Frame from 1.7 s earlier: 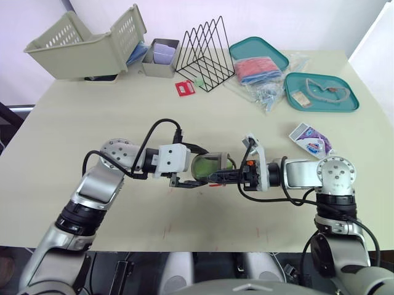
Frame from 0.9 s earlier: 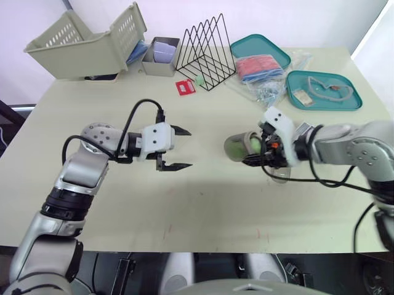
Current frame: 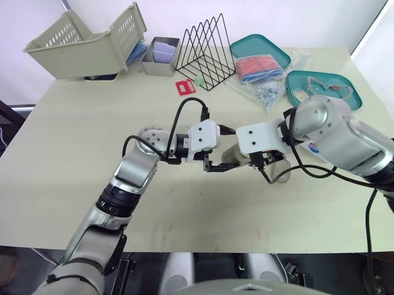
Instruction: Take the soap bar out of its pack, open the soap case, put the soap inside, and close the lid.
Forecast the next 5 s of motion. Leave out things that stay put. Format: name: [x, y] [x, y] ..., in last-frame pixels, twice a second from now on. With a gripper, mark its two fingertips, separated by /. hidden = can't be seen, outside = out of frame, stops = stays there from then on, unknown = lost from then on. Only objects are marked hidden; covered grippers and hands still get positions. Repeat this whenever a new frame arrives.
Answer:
grey translucent soap case: [237, 154] [235, 153] [232, 152] [231, 153] [229, 154] [223, 162] [227, 157] [229, 158] [224, 162] [219, 164] [226, 171]
green soap bar: [238, 154] hidden hidden hidden hidden [224, 163] [229, 154] [231, 155] [225, 160] [221, 163] [229, 170]
left gripper: [238, 133]/[239, 165] [239, 136]/[241, 163] [241, 139]/[243, 161] [239, 139]/[240, 162] [236, 138]/[237, 164] [225, 149]/[226, 172] [223, 146]/[228, 166] [223, 147]/[231, 166] [218, 151]/[225, 171] [213, 152]/[220, 174] [223, 158]/[227, 181]
right gripper: [244, 162]/[243, 147] [241, 161]/[240, 146] [238, 160]/[237, 144] [240, 169]/[237, 144] [242, 179]/[238, 143] [273, 161]/[276, 129] [289, 159]/[295, 128] [287, 169]/[294, 138] [277, 179]/[282, 149] [265, 187]/[265, 156] [253, 187]/[250, 155]

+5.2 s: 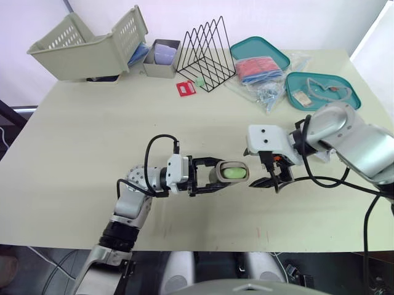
grey translucent soap case: [228, 173] [231, 169] [230, 168] [232, 168] [235, 166] [233, 166] [232, 164] [229, 160] [234, 163] [237, 169] [236, 169]
green soap bar: [232, 173] [235, 168] [234, 167] [235, 166] [238, 164] [236, 164] [235, 163] [230, 158] [234, 161] [237, 168] [236, 168]
left gripper: [227, 161]/[230, 184] [228, 156]/[231, 179] [227, 155]/[230, 179] [227, 154]/[232, 183] [226, 154]/[229, 185] [229, 153]/[232, 179] [230, 154]/[233, 173] [223, 150]/[228, 169] [227, 153]/[234, 172] [229, 160]/[237, 179] [228, 160]/[235, 179]
right gripper: [249, 186]/[244, 154] [240, 189]/[236, 156] [238, 178]/[236, 158] [239, 176]/[237, 157] [242, 174]/[239, 155] [240, 173]/[238, 155] [239, 172]/[237, 154] [261, 170]/[259, 145] [276, 179]/[279, 152] [273, 179]/[279, 156] [264, 176]/[274, 156]

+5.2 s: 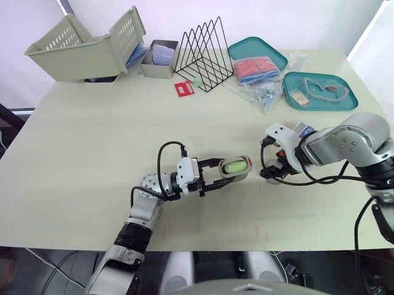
grey translucent soap case: [235, 169] [235, 168] [235, 168] [235, 168] [235, 168] [237, 165] [245, 164] [253, 164] stops
green soap bar: [235, 167] [235, 167] [235, 167] [235, 167] [235, 167] [237, 164] [246, 164] [254, 163] [255, 162] stops
clear soap case lid: [275, 172] [288, 179] [289, 180] [285, 177] [285, 163] [284, 129] [272, 140] [260, 152] [258, 157] stops
left gripper: [227, 160]/[235, 178] [227, 159]/[234, 178] [227, 159]/[235, 178] [227, 159]/[235, 178] [228, 158]/[234, 177] [231, 155]/[236, 174] [238, 155]/[244, 174] [246, 154]/[251, 173] [249, 153]/[253, 172] stops
right gripper: [260, 174]/[272, 157] [266, 170]/[273, 163] [266, 172]/[278, 155] [278, 186]/[286, 166] [280, 171]/[286, 156] [278, 140]/[287, 121] [269, 151]/[274, 133] [260, 163]/[261, 144] [259, 167]/[258, 148] stops

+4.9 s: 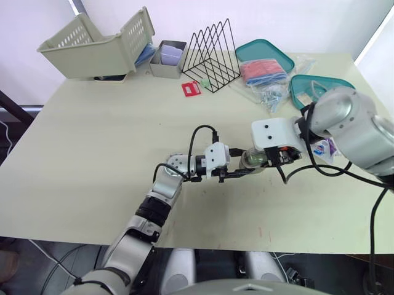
right gripper: [259, 167]/[257, 148] [258, 166]/[256, 147] [257, 165]/[255, 147] [257, 164]/[255, 146] [257, 164]/[255, 146] [257, 164]/[255, 145] [260, 168]/[255, 141] [266, 171]/[263, 140] [277, 167]/[275, 142] [275, 159]/[275, 154] [273, 159]/[272, 155]

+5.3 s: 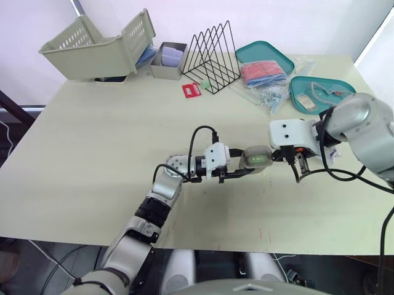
grey translucent soap case: [255, 162] [254, 163] [254, 163] [253, 164] [251, 164] [251, 164] [250, 164] [247, 165] [244, 167] [241, 170] [239, 171]
green soap bar: [257, 160] [256, 160] [255, 161] [254, 162] [252, 162] [251, 163] [250, 163] [247, 162] [244, 165] [241, 169] [239, 171]
clear soap case lid: [258, 156] [257, 157] [256, 157] [255, 158] [253, 159] [252, 159] [251, 160] [248, 158] [244, 156] [241, 154] [238, 153]
left gripper: [250, 152]/[255, 170] [249, 152]/[254, 170] [248, 153]/[253, 170] [247, 153]/[251, 171] [245, 154]/[250, 172] [244, 154]/[249, 172] [243, 154]/[248, 173] [241, 154]/[246, 172] [228, 151]/[232, 163] [214, 147]/[215, 153] [205, 144]/[205, 146]
right gripper: [271, 159]/[271, 155] [267, 153]/[267, 149] [261, 148]/[261, 144] [251, 150]/[251, 145] [249, 151]/[249, 148] [247, 153]/[247, 149] [245, 154]/[245, 150] [260, 114]/[272, 96] [265, 128]/[281, 106] [266, 157]/[283, 136] [267, 174]/[285, 154]

